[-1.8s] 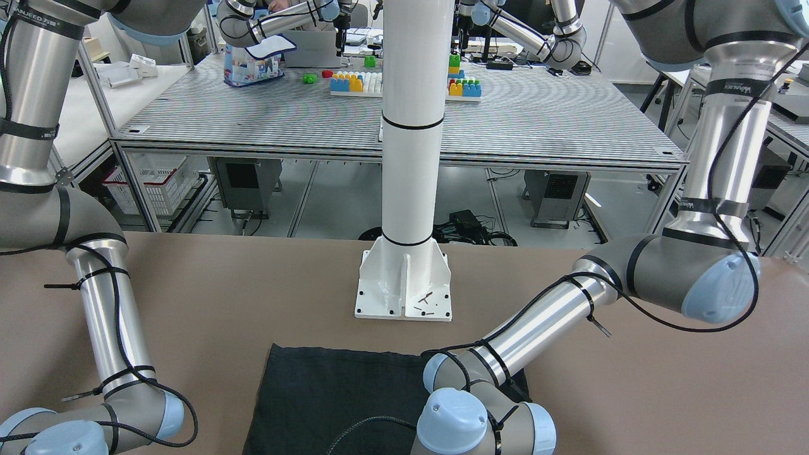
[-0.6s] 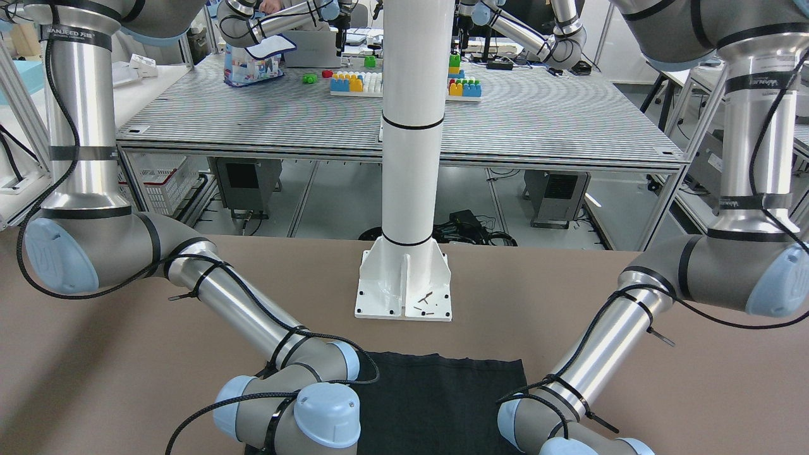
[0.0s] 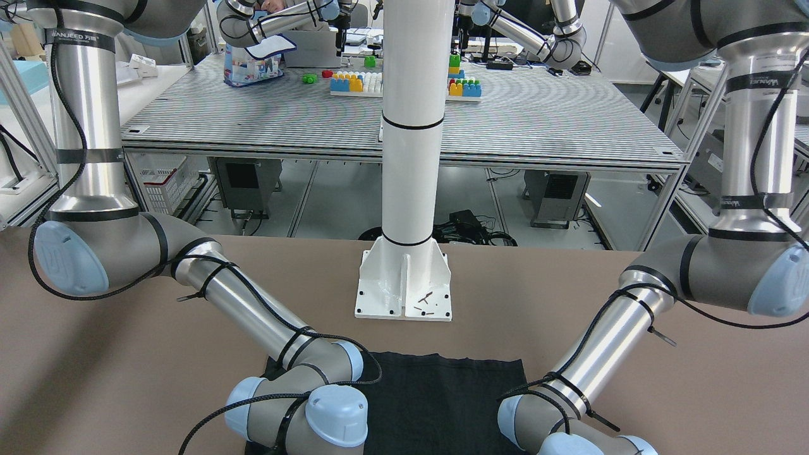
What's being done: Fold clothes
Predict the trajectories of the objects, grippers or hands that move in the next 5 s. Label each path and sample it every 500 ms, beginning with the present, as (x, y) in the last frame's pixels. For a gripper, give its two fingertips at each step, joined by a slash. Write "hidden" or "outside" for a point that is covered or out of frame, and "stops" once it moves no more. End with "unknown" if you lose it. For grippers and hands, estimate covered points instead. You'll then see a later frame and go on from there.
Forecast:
left gripper: outside outside outside (293, 384)/(333, 383) (280, 357)/(315, 359) (272, 342)/(304, 346) (269, 341)/(302, 346) stops
right gripper: outside outside outside (483, 405)/(530, 417) (495, 376)/(534, 383) (505, 360)/(535, 363) (511, 359)/(531, 361) (509, 359)/(527, 361) (508, 360)/(524, 362) stops

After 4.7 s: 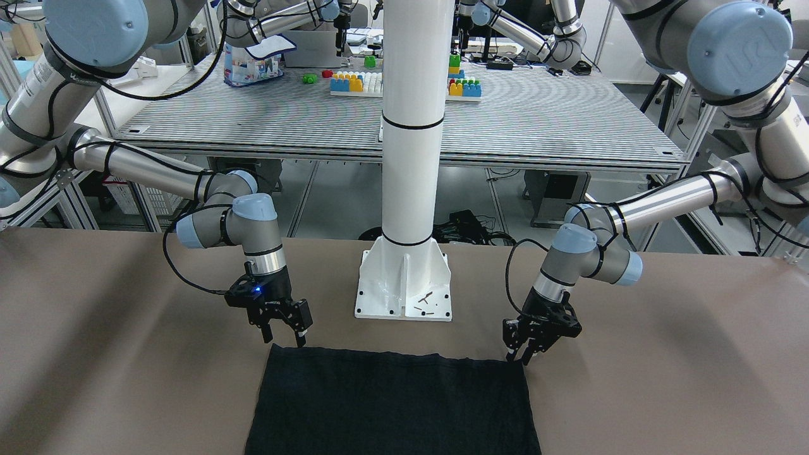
black T-shirt: (393, 406) (393, 406) (393, 406) (393, 406) (393, 406) (393, 406) (393, 406) (393, 406) (393, 401) (393, 391) (395, 371)
left gripper: (268, 343)/(301, 348) (263, 343)/(297, 348) (259, 344)/(293, 349) (262, 345)/(287, 350) (266, 347)/(281, 351) (269, 348)/(280, 351) (272, 348)/(279, 351) (274, 348)/(278, 350) (277, 333)/(281, 335) (282, 308)/(286, 309) (290, 264)/(294, 264)
right gripper: (508, 363)/(523, 365) (512, 365)/(522, 367) (516, 367)/(521, 369) (517, 368)/(521, 369) (517, 368)/(521, 369) (516, 368)/(520, 369) (515, 368)/(519, 369) (514, 367)/(518, 368) (510, 348)/(514, 350) (507, 320)/(511, 321) (508, 275)/(511, 276)

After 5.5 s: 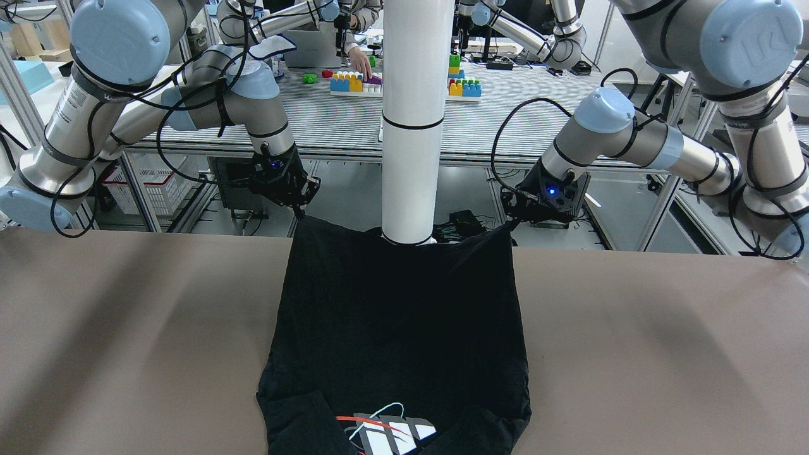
black T-shirt: (396, 350) (395, 374) (394, 398) (394, 408) (394, 414) (394, 420) (392, 424) (388, 424) stops
left gripper: (298, 217)/(302, 217) (279, 276)/(283, 276) (260, 332)/(264, 332) (244, 349)/(249, 349) outside outside outside outside outside outside outside
right gripper: (508, 227)/(511, 229) (519, 300)/(523, 301) (532, 369)/(537, 370) (547, 389)/(552, 391) outside outside outside outside outside outside outside

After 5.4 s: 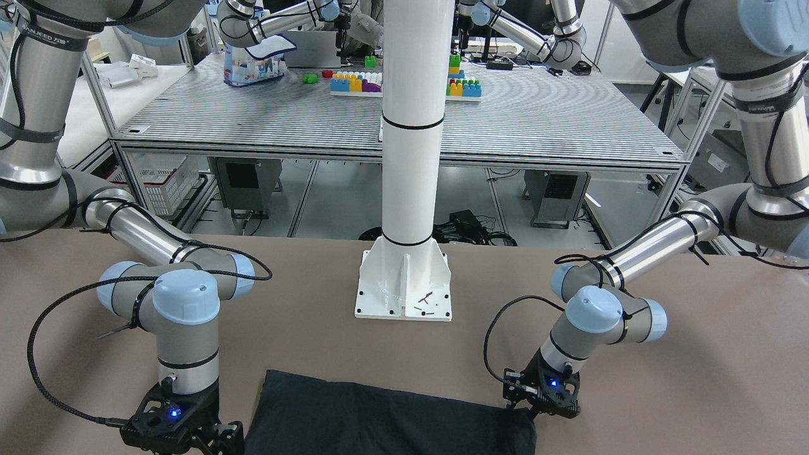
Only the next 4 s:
right gripper: (508, 411)/(526, 421) (534, 430)/(544, 435) (551, 444)/(556, 445) outside outside outside outside outside outside

